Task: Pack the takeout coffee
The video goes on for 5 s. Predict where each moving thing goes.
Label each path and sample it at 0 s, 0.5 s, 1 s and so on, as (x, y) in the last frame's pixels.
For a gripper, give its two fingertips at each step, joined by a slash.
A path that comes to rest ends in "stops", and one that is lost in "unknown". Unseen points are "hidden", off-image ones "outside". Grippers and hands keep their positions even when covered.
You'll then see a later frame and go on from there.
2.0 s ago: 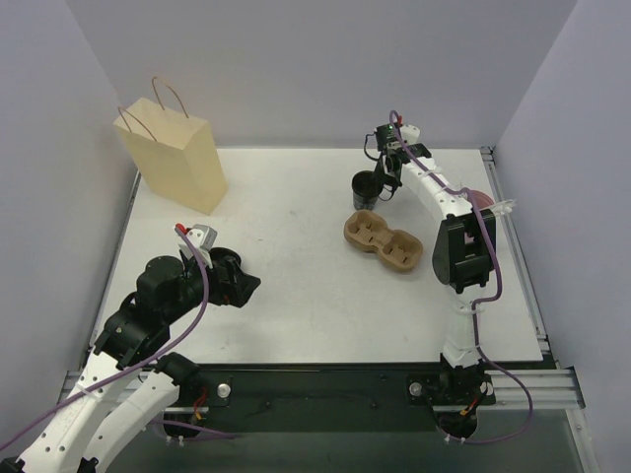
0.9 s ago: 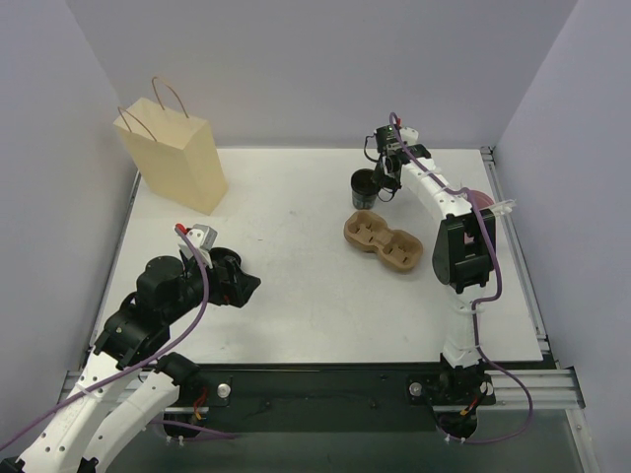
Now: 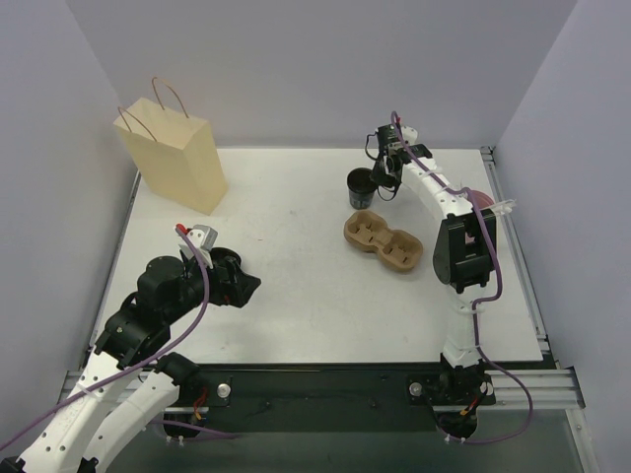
smoky translucent cup: (362, 187) (360, 185) (364, 184) (367, 186) (371, 180) (376, 172) (376, 166) (341, 221) (324, 274) (327, 291) (336, 291)
dark plastic cup: (362, 189) (360, 188) (365, 187) (368, 189) (372, 189) (378, 191) stops
robot's left gripper: (230, 272)/(260, 279) (230, 272)/(260, 279) (230, 272)/(260, 279) (230, 271)/(260, 279) (231, 271)/(260, 279) (231, 272)/(261, 279) (231, 272)/(261, 279) (229, 271)/(259, 277) (229, 271)/(259, 277) (229, 271)/(259, 277) (216, 274)/(249, 273)
robot's right gripper: (379, 181)/(379, 181) (374, 178)/(374, 178) (378, 174)/(378, 174) (381, 177)/(381, 177) (384, 171)/(384, 171) (391, 167)/(391, 167) (394, 156)/(394, 156) (353, 203)/(353, 203) (340, 277)/(340, 277) (343, 282)/(345, 284) (362, 282)/(370, 284)

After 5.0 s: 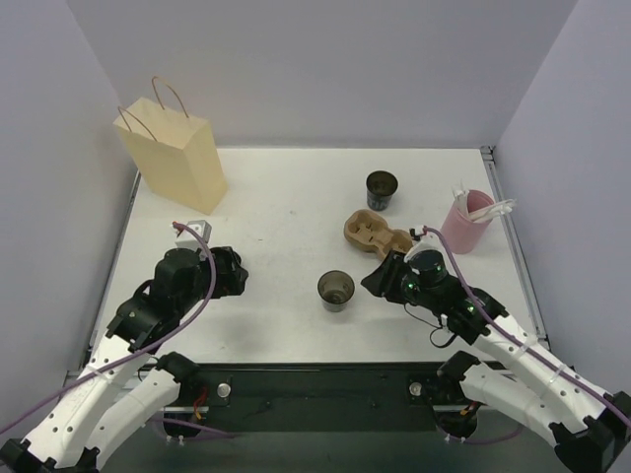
black cup lid: (224, 262) (224, 262) (224, 262) (224, 262) (223, 262) (232, 254) (267, 262) (272, 292) (272, 304) (279, 305) (319, 285)
robot's left gripper: (214, 274)/(247, 272) (190, 270)/(210, 258) (198, 266)/(214, 252) (203, 267)/(215, 257) (206, 262)/(210, 259) (210, 243)/(214, 241) (250, 262)/(253, 260) (255, 290)/(258, 288) (256, 303)/(259, 301) (242, 285)/(259, 278) (234, 249)/(249, 262)
robot's right gripper: (364, 282)/(371, 284) (377, 292)/(385, 293) (380, 296)/(388, 296) (381, 297)/(389, 296) (381, 294)/(390, 293) (374, 287)/(386, 286) (341, 279)/(358, 260) (302, 316)/(303, 284) (283, 312)/(280, 298) (285, 312)/(285, 306) (322, 295)/(325, 291)

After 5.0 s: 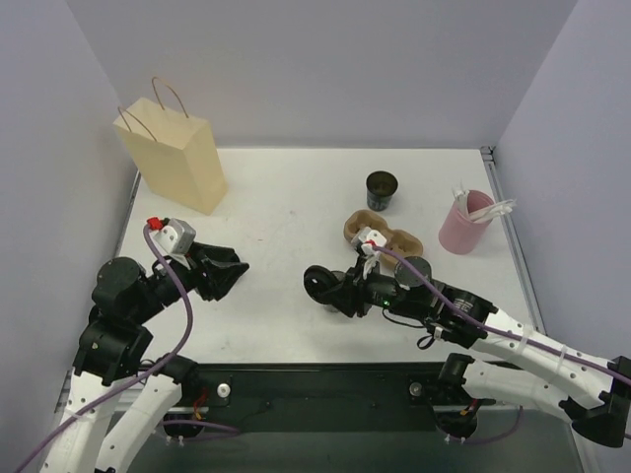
black cup lid: (320, 284) (314, 303) (318, 297) (318, 301) (318, 305) (319, 302) (335, 280) (336, 280) (335, 288) stops
robot's left gripper: (234, 249)/(249, 262) (272, 266)/(281, 284) (304, 289)/(312, 308) (304, 283)/(312, 302) (302, 278)/(310, 294) (313, 291)/(313, 291) (321, 268)/(321, 268) (324, 269)/(324, 269) (322, 279)/(322, 279) (323, 279)/(323, 279) (318, 276)/(331, 280)
robot's right gripper: (322, 295)/(325, 291) (315, 310)/(317, 307) (318, 305)/(321, 303) (318, 304)/(321, 302) (319, 312)/(321, 311) (322, 312)/(325, 310) (359, 296)/(385, 291) (380, 295)/(411, 294) (382, 295)/(412, 295) (381, 296)/(411, 296) (375, 298)/(405, 297)

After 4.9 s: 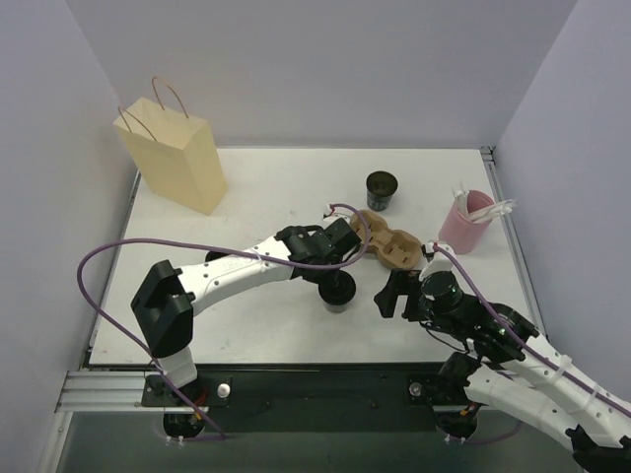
smoky translucent cup: (336, 291) (336, 291) (336, 291) (336, 291) (326, 295) (317, 299) (315, 299) stops
black cup lid: (337, 287) (336, 287) (336, 287) (336, 287) (326, 290) (317, 294) (315, 294) stops
robot's left gripper: (319, 277)/(330, 280) (295, 268)/(312, 270) (280, 274)/(307, 280) (284, 278)/(310, 285) (281, 282)/(307, 287) (280, 286)/(304, 290) (289, 291)/(309, 293) (290, 292)/(309, 293) (284, 289)/(303, 291) (291, 289)/(307, 290) (295, 290)/(308, 290)
robot's right gripper: (376, 298)/(406, 297) (352, 291)/(380, 288) (346, 282)/(370, 282) (342, 282)/(361, 282) (332, 283)/(343, 283) (318, 288)/(327, 288) (317, 289)/(326, 288) (317, 289)/(324, 288) (314, 291)/(321, 288) (313, 289)/(319, 287) (312, 288)/(325, 284)

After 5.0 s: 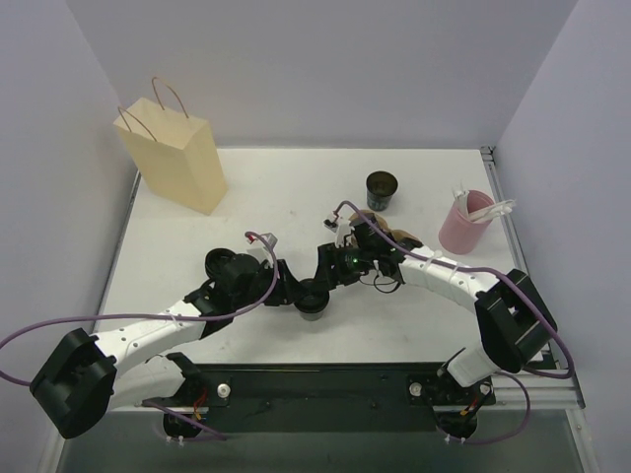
smoky translucent cup: (312, 300) (312, 300) (312, 300) (312, 300) (314, 301) (313, 300) (312, 298) (310, 292) (308, 287) (308, 284) (307, 280)
black cup lid: (312, 296) (312, 296) (312, 296) (312, 296) (314, 297) (313, 296) (312, 293) (310, 287) (308, 283) (308, 280) (307, 276)
robot's left gripper: (295, 290)/(308, 290) (295, 291)/(308, 291) (294, 291)/(307, 291) (295, 292)/(308, 291) (296, 293)/(310, 292) (296, 294)/(310, 292) (297, 294)/(309, 292) (296, 291)/(307, 289) (293, 287)/(304, 283) (290, 282)/(302, 278) (291, 281)/(303, 277)
robot's right gripper: (312, 288)/(323, 284) (318, 272)/(334, 272) (335, 282)/(348, 288) (324, 295)/(334, 302) (320, 299)/(330, 306) (320, 301)/(327, 306) (321, 298)/(327, 302) (321, 291)/(326, 293) (316, 284)/(322, 285) (314, 278)/(319, 279) (314, 276)/(319, 276)

